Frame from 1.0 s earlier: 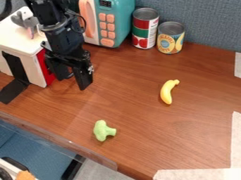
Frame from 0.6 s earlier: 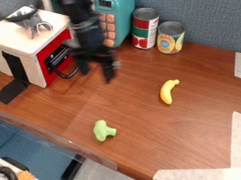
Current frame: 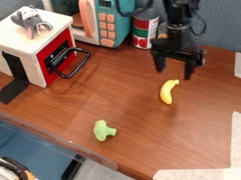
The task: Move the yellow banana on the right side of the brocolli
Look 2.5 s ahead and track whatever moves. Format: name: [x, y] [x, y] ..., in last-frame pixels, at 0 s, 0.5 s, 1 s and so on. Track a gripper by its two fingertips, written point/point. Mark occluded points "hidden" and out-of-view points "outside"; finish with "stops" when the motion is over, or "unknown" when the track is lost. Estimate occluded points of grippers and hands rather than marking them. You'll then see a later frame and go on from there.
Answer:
yellow toy banana: [168, 91] [168, 91] [167, 91] [169, 94] [179, 107] [190, 140]
black robot gripper: [160, 71]/[188, 79] [162, 84]/[188, 94] [153, 93]/[173, 100] [160, 97]/[174, 103] [170, 109]/[185, 116] [180, 141]/[196, 149]

